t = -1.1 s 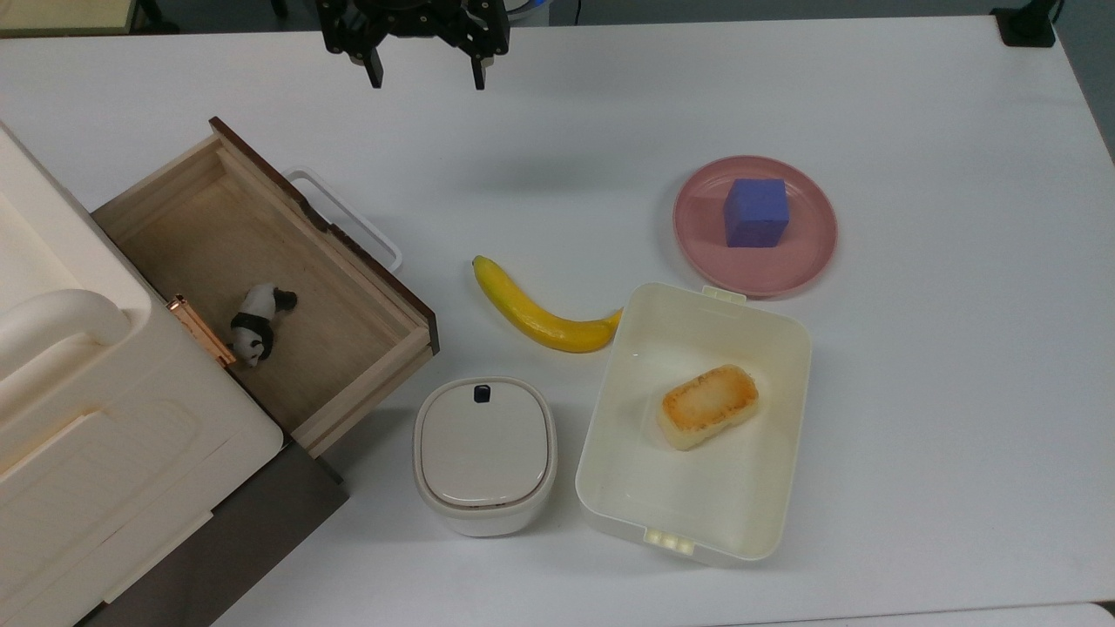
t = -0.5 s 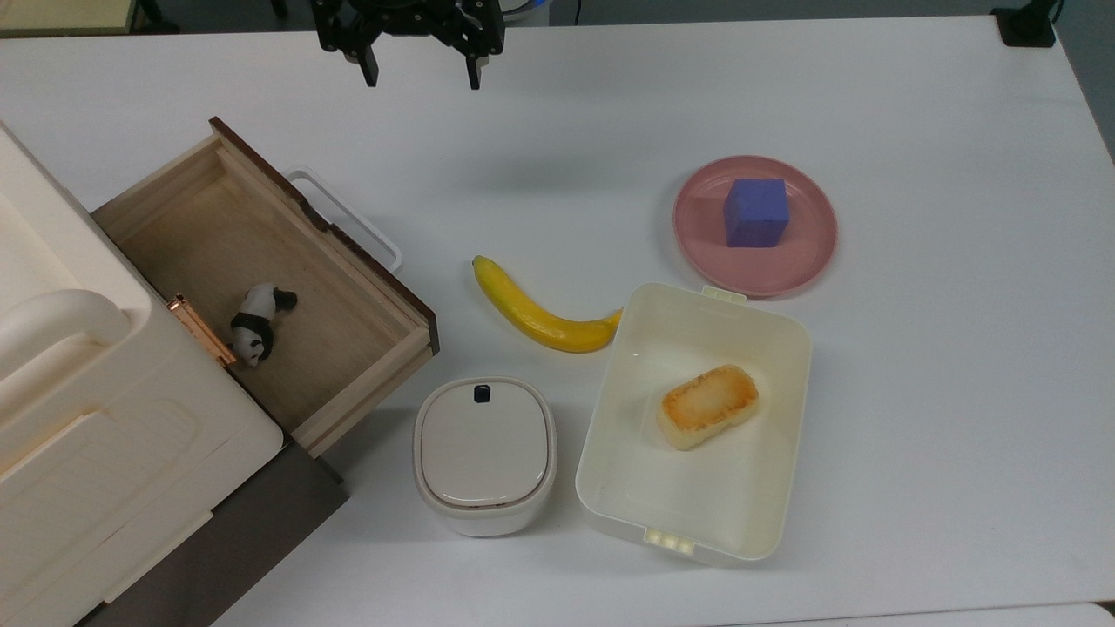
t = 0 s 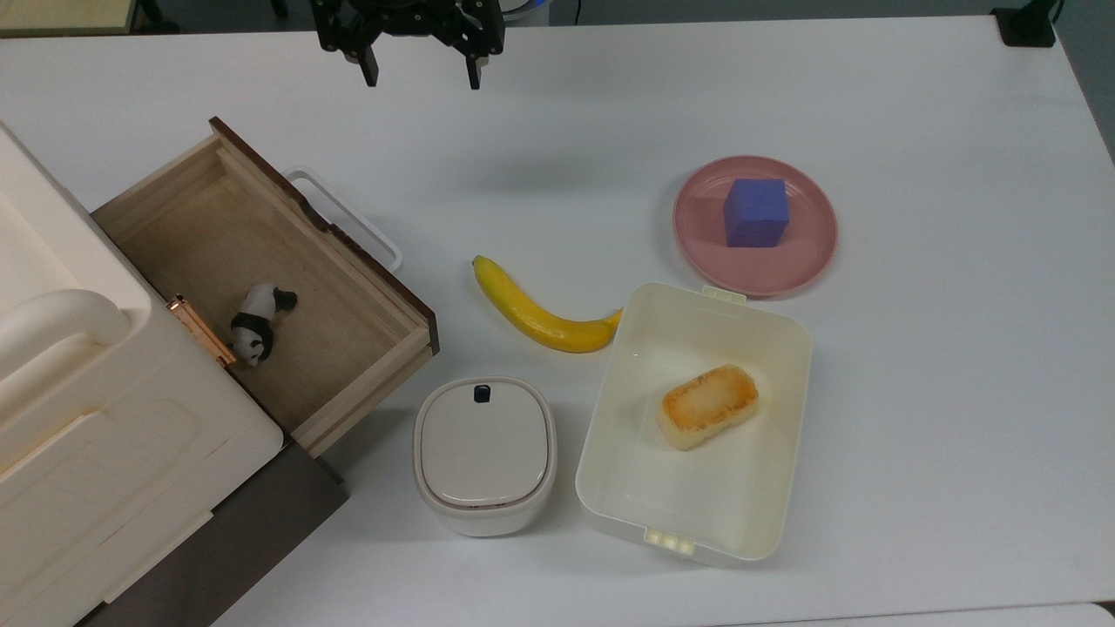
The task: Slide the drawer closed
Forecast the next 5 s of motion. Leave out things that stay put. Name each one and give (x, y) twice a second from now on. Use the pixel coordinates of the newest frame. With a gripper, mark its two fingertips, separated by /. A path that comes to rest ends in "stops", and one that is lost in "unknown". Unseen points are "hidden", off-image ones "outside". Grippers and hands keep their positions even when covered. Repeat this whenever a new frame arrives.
wooden drawer with white handle: (249, 296) (249, 296) (249, 296) (249, 296) (249, 296) (238, 306) (195, 340) (133, 386) (120, 397) stops
gripper: (379, 80)/(474, 82) (380, 81)/(471, 84) (410, 91)/(446, 92) (436, 100)/(445, 103) (445, 142)/(451, 146) (384, 231)/(385, 232) (324, 256)/(325, 257) (240, 307)/(241, 308) (244, 298)/(246, 299) (369, 141)/(399, 142) (391, 76)/(489, 66)

